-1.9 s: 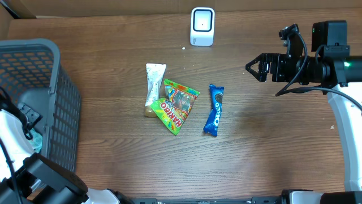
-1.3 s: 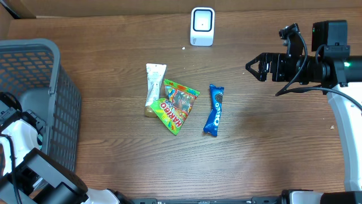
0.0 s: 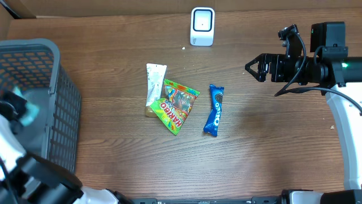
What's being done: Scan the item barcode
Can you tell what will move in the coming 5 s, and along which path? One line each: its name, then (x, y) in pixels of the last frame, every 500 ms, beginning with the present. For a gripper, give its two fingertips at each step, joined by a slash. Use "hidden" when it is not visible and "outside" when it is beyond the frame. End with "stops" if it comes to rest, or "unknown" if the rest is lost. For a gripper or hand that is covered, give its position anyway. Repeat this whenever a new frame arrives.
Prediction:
light teal packet: (25, 108) (51, 34) (184, 62) (237, 92) (247, 109) stops
robot's left gripper: (14, 104)/(14, 104) (59, 30)/(59, 30) (189, 58)/(189, 58) (239, 96)/(239, 96) (242, 99)/(257, 101) (177, 15)/(206, 19) (138, 38)/(171, 40) (129, 45)/(161, 44) (124, 51)/(153, 46) stops
robot's right gripper: (246, 68)/(269, 68) (246, 67)/(269, 67) (254, 63)/(276, 64) (299, 48)/(322, 58) (298, 50)/(322, 59) (291, 67)/(304, 75) (257, 91)/(258, 92) (259, 96)/(260, 97) (250, 103)/(251, 103) (245, 107)/(246, 108) (244, 94)/(251, 98)

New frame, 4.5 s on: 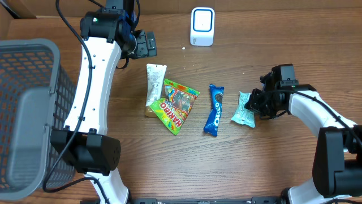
light teal packet: (245, 110) (245, 110) (245, 110) (252, 116) (258, 112) (260, 110) (259, 110) (252, 110) (251, 84) (249, 38) (244, 7)
robot's left gripper: (122, 52)/(151, 46) (123, 52)/(152, 46) (123, 52)/(152, 46) (123, 52)/(152, 46) (123, 52)/(152, 46) (123, 52)/(152, 46) (123, 52)/(152, 46) (123, 52)/(152, 45) (103, 47)/(134, 46) (100, 46)/(131, 46) (100, 46)/(131, 46)
robot's right gripper: (245, 107)/(246, 108) (244, 94)/(251, 98) (229, 108)/(240, 112) (249, 119)/(262, 122) (262, 92)/(277, 99) (266, 108)/(279, 119) (261, 103)/(272, 111) (260, 110)/(261, 110) (266, 93)/(266, 93) (258, 36)/(259, 36) outside

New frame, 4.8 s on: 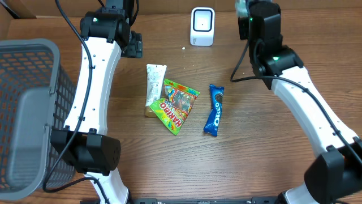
light teal packet: (244, 7) hidden (219, 6) (215, 11) (207, 15) (208, 15) (208, 18) (205, 24) hidden (274, 64) (310, 91)
robot's right gripper: (257, 5)/(257, 5) outside (217, 7)/(217, 7) (214, 15)/(214, 15) (207, 18)/(207, 18) (208, 14)/(208, 14) (209, 20)/(209, 20) (201, 31)/(201, 31) (213, 35)/(213, 35) (302, 66)/(302, 66) (320, 86)/(330, 98)

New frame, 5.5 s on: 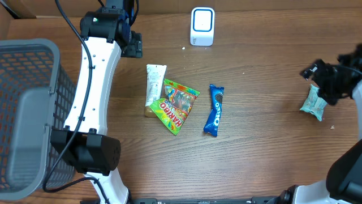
blue Oreo pack: (214, 111) (214, 111) (214, 111) (217, 112) (224, 112) (228, 111) (228, 111) (230, 111) (227, 112) (223, 112) (219, 113)
robot's right gripper: (297, 71)/(314, 88) (230, 81)/(248, 87) (211, 111)/(228, 113) (221, 117)/(236, 119) (228, 118)/(244, 120) (231, 100)/(247, 103) (223, 95)/(238, 95) (231, 99)/(237, 99) (221, 95)/(221, 95) (222, 101)/(231, 104) (222, 89)/(239, 92)

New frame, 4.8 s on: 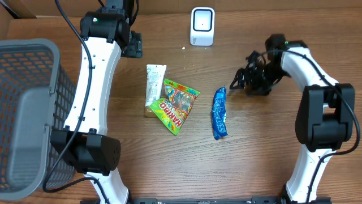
blue Oreo pack: (219, 113) (219, 113) (222, 113) (218, 108) (214, 108) (212, 109) (212, 109) (214, 103) (211, 89) (210, 74) (215, 61)
robot's right gripper: (231, 88)/(246, 93) (212, 100)/(229, 99) (222, 103)/(229, 103) (215, 98)/(216, 98) (212, 95)/(216, 94) (208, 96)/(216, 95) (208, 97)/(214, 96) (208, 99)/(208, 99) (209, 80)/(209, 80) (215, 65)/(215, 65) (217, 58)/(217, 58)

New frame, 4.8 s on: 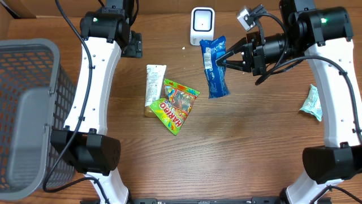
blue Oreo pack: (214, 67) (215, 52) (215, 43) hidden hidden (210, 25) (211, 18) (218, 11) (217, 15) (217, 34) (224, 63)
robot's right gripper: (218, 63)/(218, 63) (209, 47)/(209, 47) (221, 25)/(221, 25) (220, 14)/(220, 14) (209, 22)/(209, 22) (208, 19)/(208, 19) (205, 10)/(205, 10) (213, 3)/(213, 3) (212, 4)/(212, 4) (214, 24)/(214, 24) (217, 75)/(217, 75)

